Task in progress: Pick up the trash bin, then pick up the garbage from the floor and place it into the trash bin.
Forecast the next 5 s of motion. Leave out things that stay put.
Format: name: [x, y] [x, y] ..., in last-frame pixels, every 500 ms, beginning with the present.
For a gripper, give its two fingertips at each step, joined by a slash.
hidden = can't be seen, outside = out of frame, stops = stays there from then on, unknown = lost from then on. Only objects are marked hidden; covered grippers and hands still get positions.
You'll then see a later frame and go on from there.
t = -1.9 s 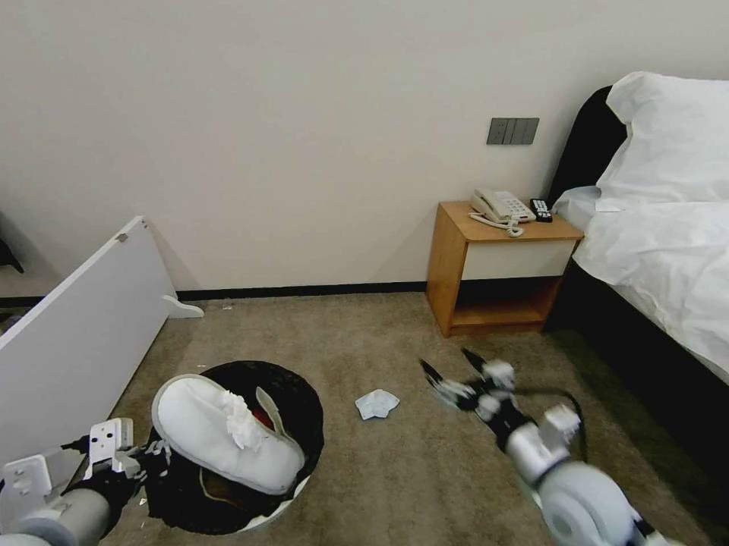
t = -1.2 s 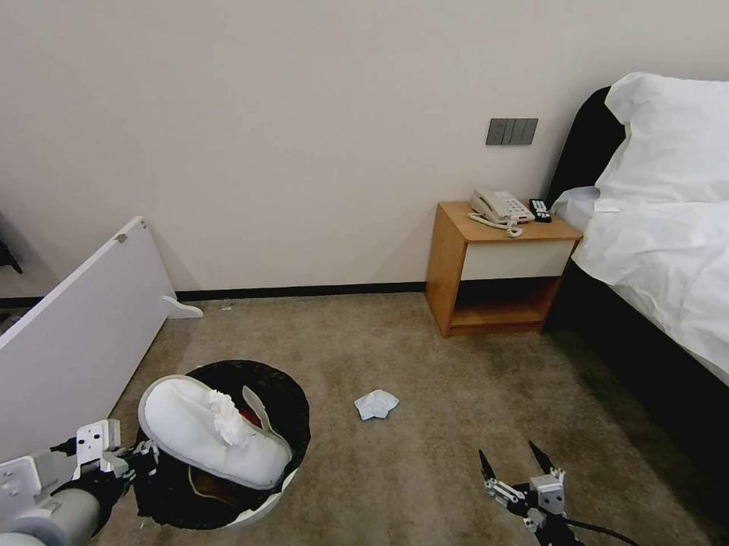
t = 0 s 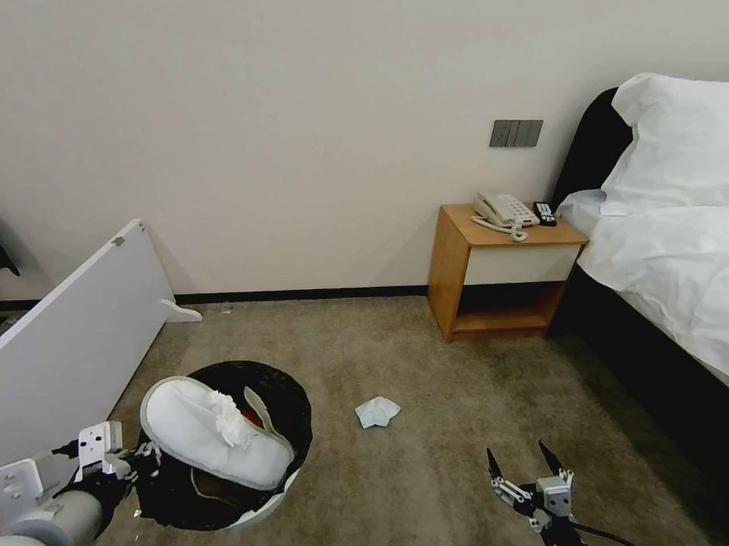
light blue face mask: [377, 412] [379, 426] [379, 448] [380, 474] [382, 503] [383, 514] stops
robot's right gripper: [541, 448]/[490, 454] [540, 448]/[489, 455] [539, 446]/[488, 453] [538, 445]/[487, 452] [531, 445]/[481, 453] [494, 462]/[449, 475] [431, 478]/[396, 504] [405, 475]/[373, 503] [398, 483]/[365, 507] [397, 494]/[364, 518] [401, 494]/[372, 514]

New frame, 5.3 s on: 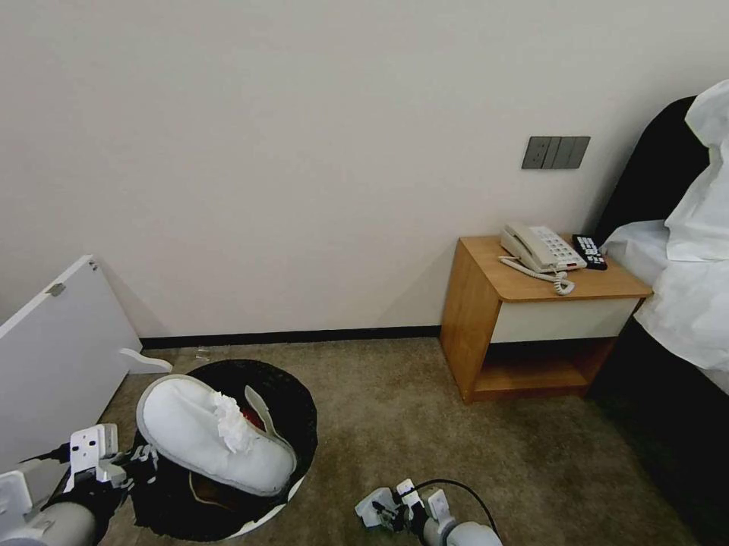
trash bin with black liner: [227, 449] [227, 448] [228, 448] [235, 457] stops
light blue face mask: [377, 508] [380, 505] [380, 495] [377, 384] [332, 345] [303, 379] [273, 413] [259, 434] [267, 436] [276, 438] [279, 437]
robot's left gripper: [156, 439]/[159, 438] [156, 438]/[158, 437] [158, 438]/[161, 437] [165, 443]/[168, 443] [169, 448]/[171, 447] [169, 446]/[171, 445] stops
robot's right gripper: [394, 495]/[375, 508] [386, 501]/[386, 501] [387, 483]/[387, 483] [391, 386]/[391, 386] [328, 321]/[328, 321] [243, 346]/[243, 346] [254, 412]/[254, 412] [274, 421]/[264, 435] [290, 400]/[260, 443] [311, 380]/[277, 434] [325, 373]/[290, 428]

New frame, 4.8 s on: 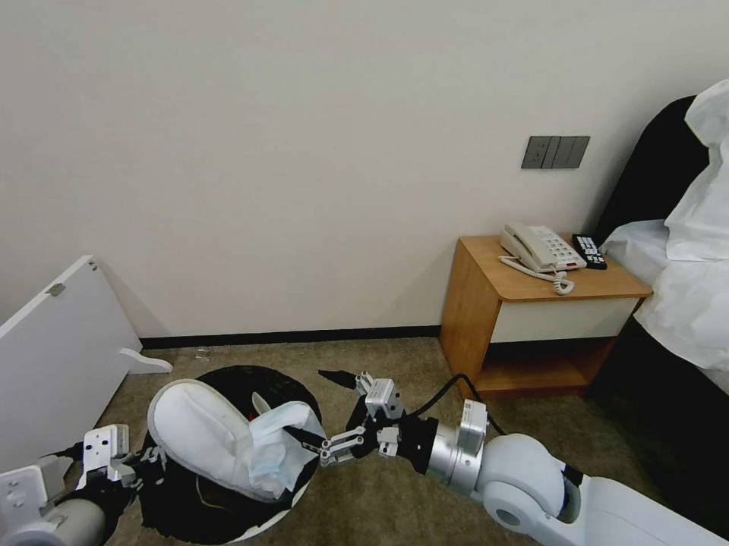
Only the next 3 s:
light blue face mask: [281, 439] [275, 435] [261, 430] [261, 434] [261, 438] stops
robot's right gripper: [323, 378]/[290, 432] [316, 373]/[282, 426] [302, 371]/[267, 421] [316, 387]/[284, 434] [332, 393]/[301, 440] [349, 358]/[314, 405] [540, 328]/[489, 340]

